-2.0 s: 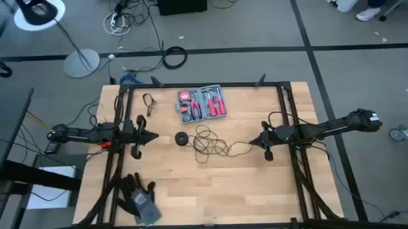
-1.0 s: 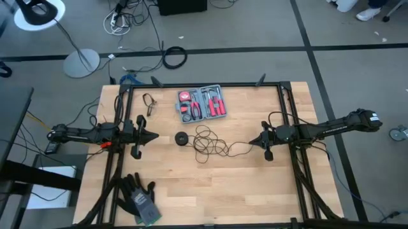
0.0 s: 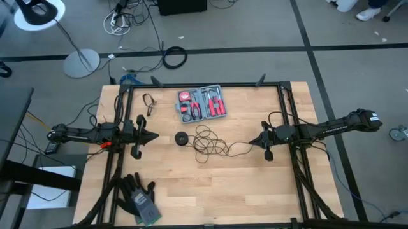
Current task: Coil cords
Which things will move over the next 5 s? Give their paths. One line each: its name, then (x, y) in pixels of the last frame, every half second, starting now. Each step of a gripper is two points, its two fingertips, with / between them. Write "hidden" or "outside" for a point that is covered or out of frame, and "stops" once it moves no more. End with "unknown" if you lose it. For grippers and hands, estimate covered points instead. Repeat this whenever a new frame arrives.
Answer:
robot's right gripper: (249, 143)/(249, 143) (249, 143)/(249, 143) (249, 143)/(249, 143) (249, 143)/(249, 143) (246, 140)/(246, 139) (246, 129)/(246, 129) (232, 128)/(232, 128) (201, 131)/(202, 130) (186, 139)/(189, 136) (185, 135)/(187, 132) (185, 136)/(188, 133)

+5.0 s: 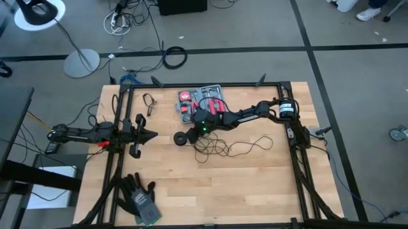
robot's right gripper: (185, 136)/(188, 133) (185, 135)/(188, 133) (189, 131)/(192, 129) (215, 129)/(218, 124) (222, 136)/(224, 132) (216, 138)/(219, 133) (213, 150)/(214, 145) (197, 148)/(199, 144) (193, 134)/(195, 132) (195, 135)/(197, 132) (189, 135)/(191, 133)

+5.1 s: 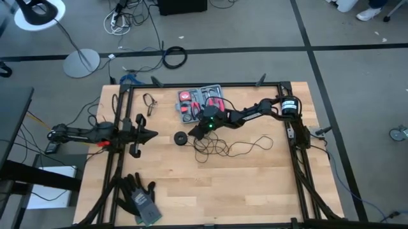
black cord spool: (180, 139) (180, 139) (180, 139) (180, 139) (180, 139) (180, 139) (176, 141) (174, 149) (177, 158) stops
robot's left gripper: (158, 134)/(158, 134) (159, 131)/(159, 132) (159, 131)/(159, 132) (159, 132)/(159, 132) (159, 132)/(159, 132) (159, 132)/(159, 132) (159, 132)/(159, 132) (159, 132)/(159, 132) (160, 132)/(160, 132) (167, 137)/(167, 137) (174, 145)/(174, 146)
robot's right gripper: (188, 134)/(190, 132) (188, 136)/(190, 134) (188, 138)/(190, 136) (202, 124)/(204, 121) (230, 135)/(233, 132) (198, 140)/(200, 138) (182, 140)/(183, 138) (177, 141)/(178, 141) (190, 131)/(190, 131) (212, 138)/(212, 138) (217, 146)/(218, 146)

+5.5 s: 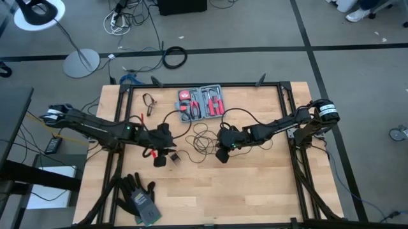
black cord spool: (175, 158) (175, 158) (176, 159) (178, 153) (179, 138) (180, 128) (184, 130) (189, 131) (195, 131) stops
robot's left gripper: (176, 145)/(176, 150) (177, 148)/(176, 152) (177, 149)/(175, 153) (175, 154)/(175, 155) (180, 139)/(180, 139) (177, 131)/(177, 131) (182, 135)/(182, 135) (186, 133)/(186, 133) (195, 135)/(195, 135) stops
robot's right gripper: (216, 146)/(216, 146) (216, 146)/(216, 146) (215, 146)/(215, 146) (215, 146)/(215, 146) (213, 144)/(213, 144) (209, 142)/(209, 142) (202, 132)/(202, 130) stops

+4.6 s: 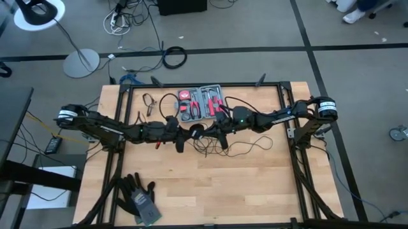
black cord spool: (197, 131) (198, 132) (198, 126) (198, 124) (198, 123) (198, 122) (198, 120) (198, 119) (198, 115) (199, 109) (200, 107)
robot's left gripper: (195, 133)/(196, 134) (192, 132)/(193, 134) (188, 128)/(188, 131) (188, 129)/(188, 131) (190, 125)/(190, 127) (194, 124)/(194, 126) (195, 123)/(195, 124) (194, 119)/(194, 119) (194, 115)/(194, 115) (192, 108)/(192, 108) (193, 109)/(193, 109)
robot's right gripper: (201, 133)/(201, 133) (203, 132)/(203, 132) (203, 127)/(203, 127) (203, 125)/(203, 125) (203, 125)/(203, 125) (203, 123)/(203, 123) (203, 123)/(203, 123) (203, 122)/(203, 122) (202, 117)/(202, 117) (204, 104)/(204, 104) (204, 103)/(204, 103)

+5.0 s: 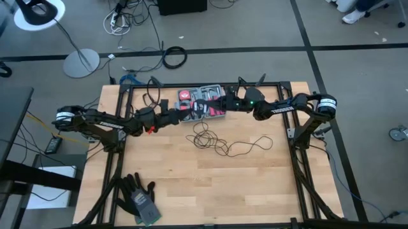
black cord spool: (200, 107) (202, 109) (205, 123) (207, 141) (209, 156) stops
robot's left gripper: (193, 109)/(193, 109) (199, 111)/(199, 111) (204, 112)/(204, 112) (203, 117)/(203, 117) (195, 123)/(195, 123) (187, 128)/(187, 128) (187, 136)/(187, 136) (191, 139)/(191, 139) (192, 142)/(192, 142) (191, 148)/(191, 148) (189, 160)/(189, 160)
robot's right gripper: (204, 103)/(204, 103) (204, 102)/(204, 102) (204, 103)/(204, 103) (206, 105)/(205, 106) (204, 118)/(204, 118) (216, 132)/(216, 132) (226, 144)/(226, 144) (226, 152)/(226, 152) (222, 161)/(222, 161) (222, 157)/(222, 157) (220, 164)/(219, 163)

